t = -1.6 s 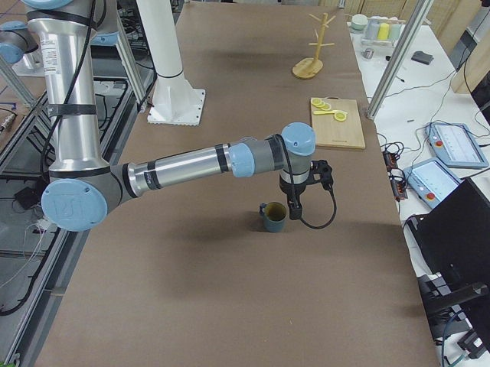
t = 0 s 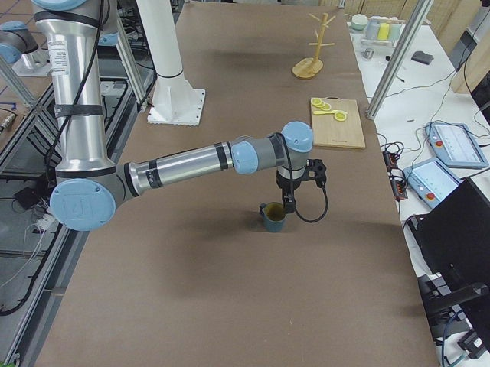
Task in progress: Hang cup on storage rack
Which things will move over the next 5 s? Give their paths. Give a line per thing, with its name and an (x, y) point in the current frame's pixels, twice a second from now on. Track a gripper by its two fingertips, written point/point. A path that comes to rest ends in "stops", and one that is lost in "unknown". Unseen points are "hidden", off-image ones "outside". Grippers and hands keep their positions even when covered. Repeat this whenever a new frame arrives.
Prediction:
dark teal cup: (273, 217) (273, 217) (273, 217) (273, 217) (273, 217) (273, 210) (274, 173) (276, 136) (274, 115) (269, 103) (268, 102)
robot's right gripper: (283, 189)/(286, 212) (279, 196)/(282, 218) (279, 202)/(282, 223) (281, 210)/(284, 232) (279, 213)/(281, 232) (279, 220)/(279, 222) (283, 199)/(283, 200) (284, 140)/(284, 140) (275, 109)/(275, 110) (273, 104)/(273, 105) (269, 107)/(269, 107)

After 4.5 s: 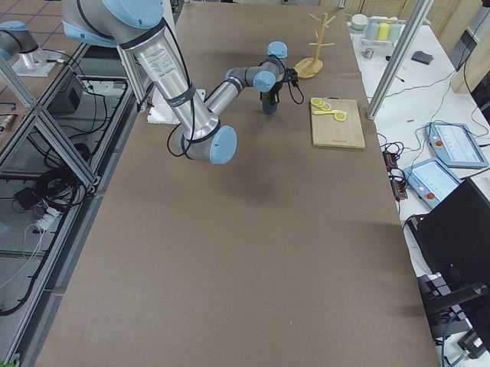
robot's left gripper: outside/(283, 4) outside/(284, 4) (287, 7)/(284, 11) (288, 17)/(282, 20) (285, 26)/(276, 28) (279, 43)/(269, 45) (267, 65)/(256, 69) (260, 81)/(249, 86) (257, 91)/(246, 97) (257, 97)/(246, 102) (258, 98)/(248, 103)
robot's right gripper: (273, 105)/(273, 105) (269, 107)/(269, 107) (268, 102)/(269, 107) (274, 96)/(277, 110) (287, 106)/(289, 122) (292, 115)/(295, 132) (301, 135)/(303, 152) (313, 174)/(317, 195) (318, 189)/(324, 211) (317, 199)/(323, 223) (314, 204)/(320, 228)

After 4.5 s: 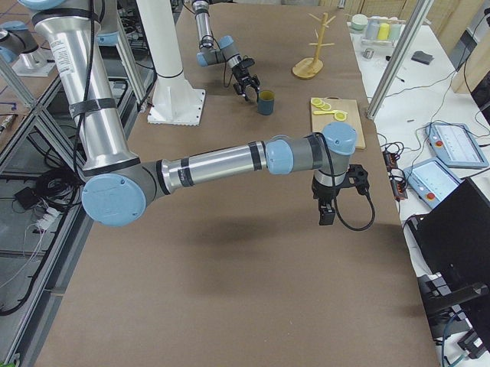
dark teal cup: (266, 102) (266, 102) (266, 102) (266, 102) (284, 82) (304, 60) (316, 45) (324, 35) (331, 25) stops
robot's left gripper: (257, 97)/(246, 102) (259, 98)/(249, 103) (262, 100)/(252, 105) (259, 103)/(256, 104) (265, 95)/(262, 96) (286, 73)/(285, 73) (305, 44)/(307, 42) (316, 33)/(318, 30) (320, 29)/(322, 25) stops

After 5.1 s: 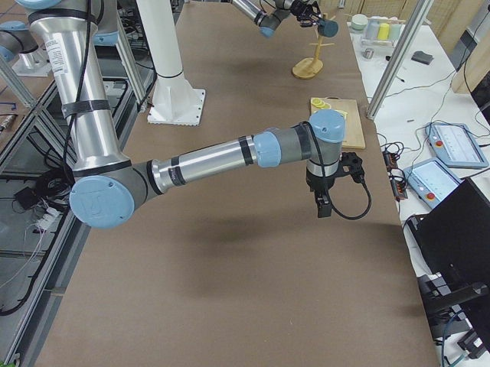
robot's left gripper: (319, 28)/(321, 25) (317, 28)/(320, 25) (313, 31)/(322, 18) (305, 27)/(314, 11) (295, 20)/(300, 9) (297, 6)/(299, 7) outside/(293, 4) outside/(281, 7) (273, 0)/(271, 7) stops
robot's right gripper: (314, 193)/(322, 216) (314, 191)/(321, 214) (313, 191)/(321, 215) (313, 191)/(320, 215) (313, 191)/(321, 214) (313, 190)/(321, 214) (313, 192)/(320, 215) (309, 195)/(316, 219) (302, 201)/(308, 225) (289, 212)/(293, 237) (285, 218)/(287, 243)

